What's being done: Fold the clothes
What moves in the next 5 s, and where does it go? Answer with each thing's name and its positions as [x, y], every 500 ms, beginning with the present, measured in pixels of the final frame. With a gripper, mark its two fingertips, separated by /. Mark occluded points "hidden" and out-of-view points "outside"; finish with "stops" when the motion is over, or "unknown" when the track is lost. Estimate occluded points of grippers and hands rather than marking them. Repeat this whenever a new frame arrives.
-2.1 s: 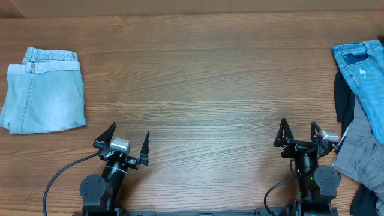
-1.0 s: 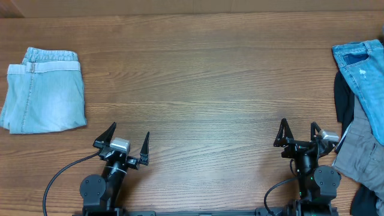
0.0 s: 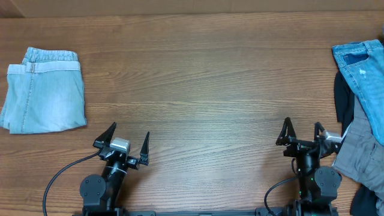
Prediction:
blue jeans with frayed hems: [368, 81] [368, 81] [368, 81] [368, 81] [368, 81] [370, 77] [364, 70] [298, 107] [247, 131] [228, 132] [219, 123]
robot's right gripper: [287, 119]/[316, 124] [321, 45]/[359, 55] [365, 26]/outside [357, 35]/[368, 49] [347, 42]/[353, 57] [352, 52]/[352, 52] outside [246, 17]/[246, 17] [145, 58]/[145, 58] [149, 73]/[173, 63] [281, 77]/[314, 85]

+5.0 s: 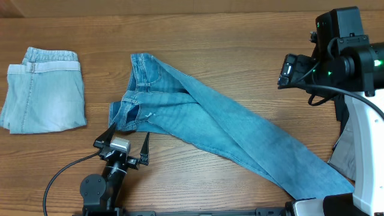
blue jeans with frayed hems: [219, 123] [219, 123] [219, 123] [219, 123] [218, 123] [217, 123] [221, 119] [217, 114] [214, 112] [198, 109] [189, 108]
robot's left gripper: [116, 124]/[148, 133] [115, 123]/[147, 132] [98, 104]/[134, 107] [136, 93]/[140, 93] [134, 94]/[140, 94] [132, 94]/[142, 93] [135, 94]/[138, 94] [143, 71]/[145, 71] [145, 73]/[147, 73] [120, 69]/[123, 68] [94, 41]/[122, 36]
robot's right gripper: [281, 77]/[314, 85] [266, 93]/[296, 101] [264, 91]/[295, 98] [258, 106]/[277, 106] [235, 133]/[253, 130] [221, 138]/[235, 132] [228, 102]/[228, 102] [228, 64]/[228, 64] [222, 68]/[246, 62] [253, 104]/[279, 106] [220, 121]/[240, 119]

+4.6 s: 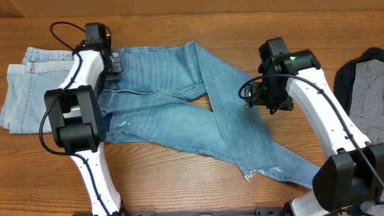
blue jeans with frayed hems: [190, 108] [189, 108] [188, 107] [188, 105] [189, 103] [195, 103] [196, 102] [198, 101] stops
robot's left gripper: [105, 69]/[114, 68] [96, 47]/[125, 41] [98, 55]/[126, 49] [100, 58]/[126, 51] [100, 57]/[126, 50] [106, 57]/[132, 51] stops
robot's right gripper: [247, 107]/[273, 107] [218, 134]/[238, 130] [228, 136]/[234, 135] [250, 103]/[250, 103] [280, 70]/[280, 70] [299, 82]/[299, 82] [297, 84]/[297, 84] [298, 72]/[315, 76] [282, 87]/[293, 92] [298, 74]/[298, 74] [328, 44]/[329, 44]

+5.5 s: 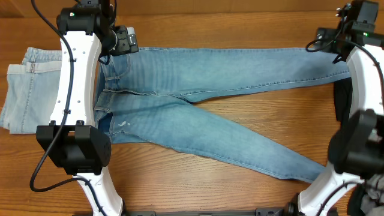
blue jeans with frayed hems: [201, 98] [201, 98] [201, 97] [201, 95] [200, 91] stops
robot's left gripper: [105, 54]/[133, 48] [127, 69]/[128, 69] [131, 82]/[131, 82] [132, 75]/[132, 75] [124, 51]/[130, 51] [80, 50]/[113, 42] [99, 53]/[132, 44] [106, 70]/[138, 62] stops
robot's right gripper: [321, 39]/[352, 43] [278, 60]/[278, 60] [264, 84]/[264, 84] [265, 83]/[265, 83] [267, 79]/[269, 79] [302, 98]/[320, 110] [313, 156]/[326, 180] [325, 145]/[339, 177] [313, 148]/[323, 166] [322, 161]/[325, 167] [319, 162]/[322, 167]

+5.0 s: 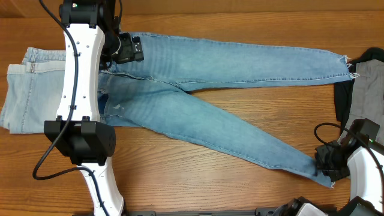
blue jeans with frayed hems: [200, 89] [200, 86] [200, 82] [202, 77] [203, 78] [204, 80] stops
robot's left gripper: [109, 67]/[140, 60] [109, 66]/[140, 59] [109, 59]/[140, 51] [109, 57]/[140, 50] [109, 61]/[140, 53] [97, 62]/[128, 52] [97, 61]/[128, 50] [91, 61]/[122, 50] [75, 69]/[104, 55] [80, 73]/[109, 59] [60, 84]/[88, 67]
robot's right gripper: [319, 162]/[322, 167] [327, 122]/[327, 122] [329, 76]/[329, 76] [348, 34]/[348, 34] [365, 53]/[365, 53] [353, 79]/[353, 79] [352, 65]/[352, 65] [352, 82]/[378, 90] [316, 64]/[340, 71] [336, 94]/[357, 108] [338, 81]/[359, 101]

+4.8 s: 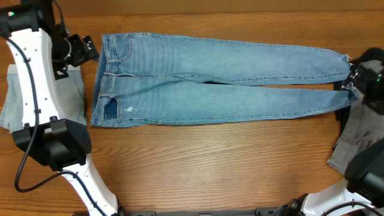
blue jeans with frayed hems: [206, 81] [206, 81] [206, 81] [205, 82] [203, 83] [199, 83] [195, 83] stops
folded pale denim jeans: [44, 92] [44, 92] [44, 92] [44, 92] [44, 92] [43, 91] [42, 91] [41, 91] [41, 91] [37, 90] [31, 89]
robot's left gripper: [72, 74]/[100, 59] [88, 90]/[107, 81] [104, 96]/[117, 92] [99, 93]/[108, 90] [98, 88]/[115, 86] [108, 87]/[109, 87] [94, 93]/[97, 92] [70, 81]/[74, 80] [58, 98]/[60, 98] [56, 104]/[58, 103] [53, 74]/[70, 65]
robot's right gripper: [342, 85]/[364, 104] [311, 79]/[321, 84] [296, 86]/[305, 90] [298, 89]/[308, 92] [298, 89]/[308, 93] [298, 89]/[308, 93] [298, 89]/[308, 92] [299, 89]/[308, 92] [300, 89]/[306, 91] [299, 91]/[306, 94] [316, 91]/[336, 105]

